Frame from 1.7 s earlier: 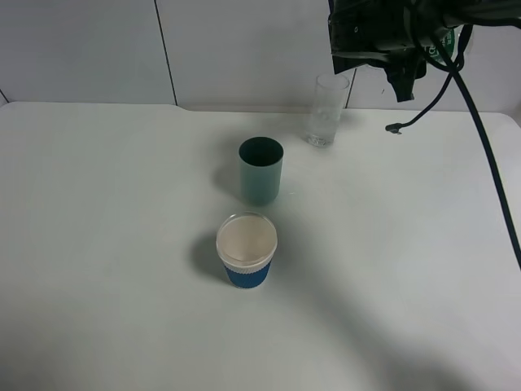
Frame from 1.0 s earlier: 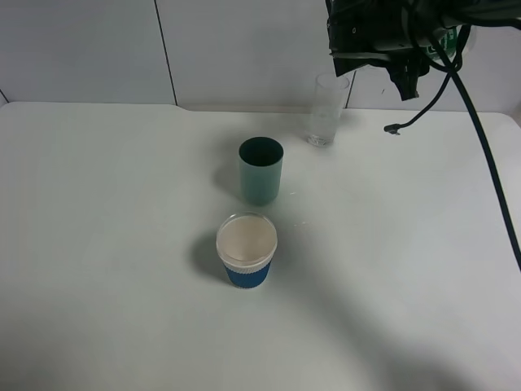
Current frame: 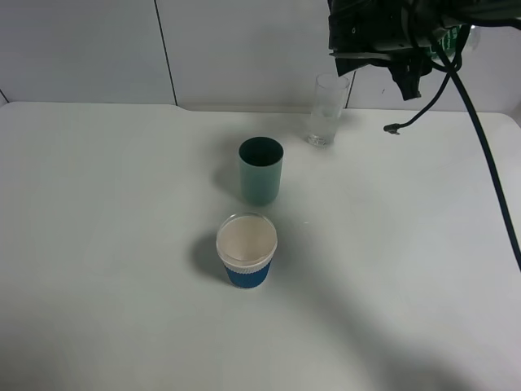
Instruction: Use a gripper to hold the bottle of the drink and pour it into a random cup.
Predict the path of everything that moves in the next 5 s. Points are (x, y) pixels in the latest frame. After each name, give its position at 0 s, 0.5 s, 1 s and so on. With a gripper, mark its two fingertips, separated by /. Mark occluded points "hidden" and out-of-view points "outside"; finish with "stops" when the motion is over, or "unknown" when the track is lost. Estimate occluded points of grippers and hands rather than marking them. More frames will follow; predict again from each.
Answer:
clear plastic bottle with green label: (413, 51) (419, 33) (426, 16) (426, 17) (454, 67) (436, 89) (422, 116) (412, 134) (404, 140) (396, 145) (393, 151)
black robot gripper: (411, 97)/(409, 47) (393, 74)/(415, 35) (374, 51)/(422, 23) (372, 34)/(423, 16) (409, 80)/(456, 68) (404, 124)/(417, 101) (393, 151)/(396, 127) (382, 161)/(389, 142) (375, 167)/(381, 147) (368, 173)/(373, 152) (366, 177)/(370, 156)

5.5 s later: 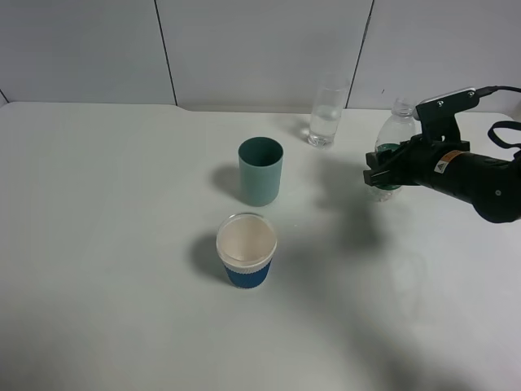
black robot gripper: (366, 178)/(369, 159) (369, 173)/(366, 154) (371, 169)/(365, 150) (385, 148)/(378, 130) (438, 112)/(427, 87) (482, 83)/(467, 52) outside outside outside outside outside

